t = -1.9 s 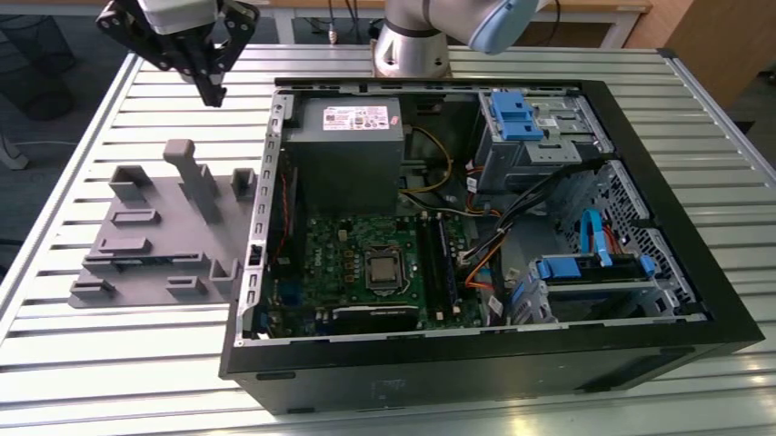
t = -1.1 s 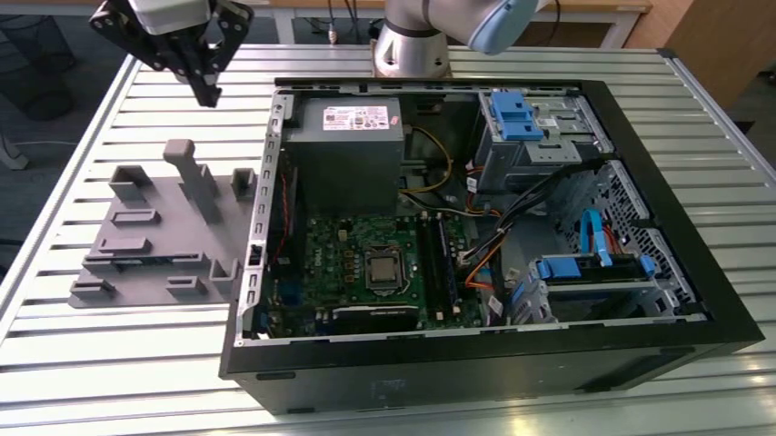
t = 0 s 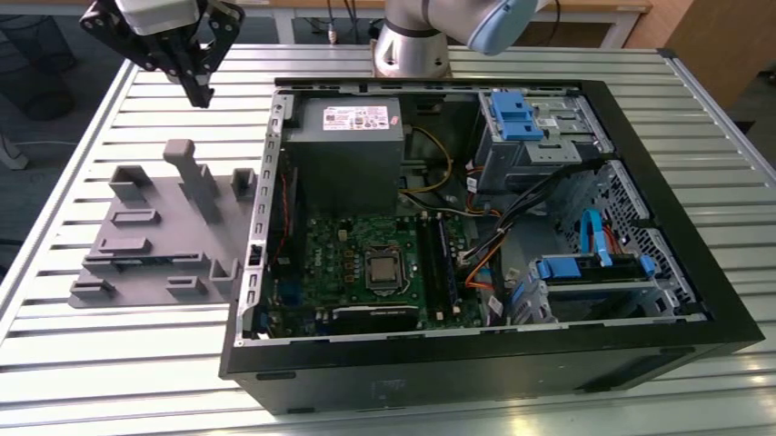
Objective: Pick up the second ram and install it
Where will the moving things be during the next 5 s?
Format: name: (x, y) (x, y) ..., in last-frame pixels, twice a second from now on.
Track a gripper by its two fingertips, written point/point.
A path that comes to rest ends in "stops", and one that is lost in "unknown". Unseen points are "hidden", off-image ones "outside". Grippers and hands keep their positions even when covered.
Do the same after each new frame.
gripper: (208, 109)/(207, 109) (206, 110)/(205, 110) (204, 110)/(204, 110) (203, 111)/(202, 111) (201, 112)/(200, 112) (197, 112)/(196, 112) (192, 113)/(192, 113) (188, 113)/(188, 113) (182, 115)/(182, 115) (176, 120)/(175, 120) (164, 122)/(164, 122)

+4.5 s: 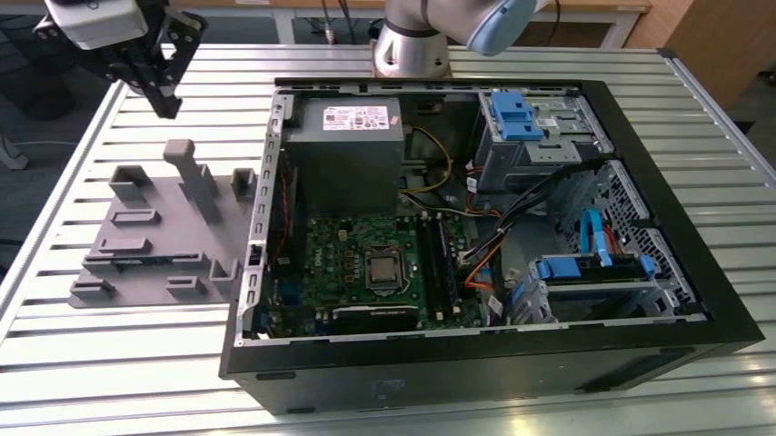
gripper: (176, 120)/(175, 120) (164, 122)/(164, 122) (153, 125)/(153, 125) (141, 127)/(141, 127) (138, 127)/(138, 127) (132, 127)/(132, 127) (125, 128)/(125, 128) (119, 128)/(118, 128) (114, 128)/(113, 128) (109, 128)/(109, 128) (107, 128)/(106, 128)

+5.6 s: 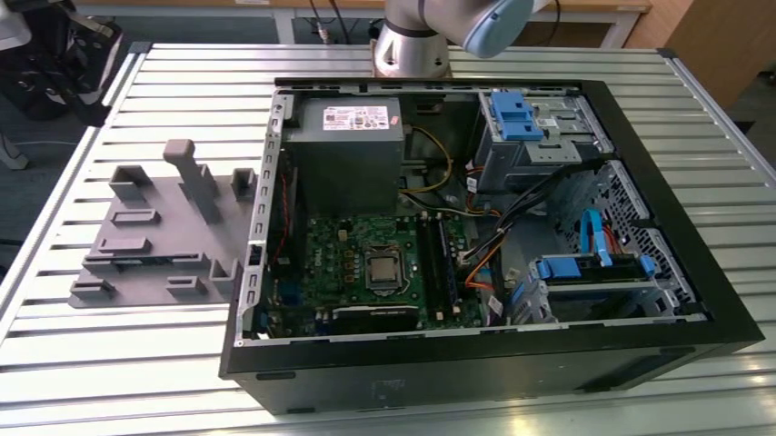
gripper: (105, 128)/(104, 128) (100, 128)/(100, 128) (94, 131)/(93, 131) (84, 131)/(83, 131) stops

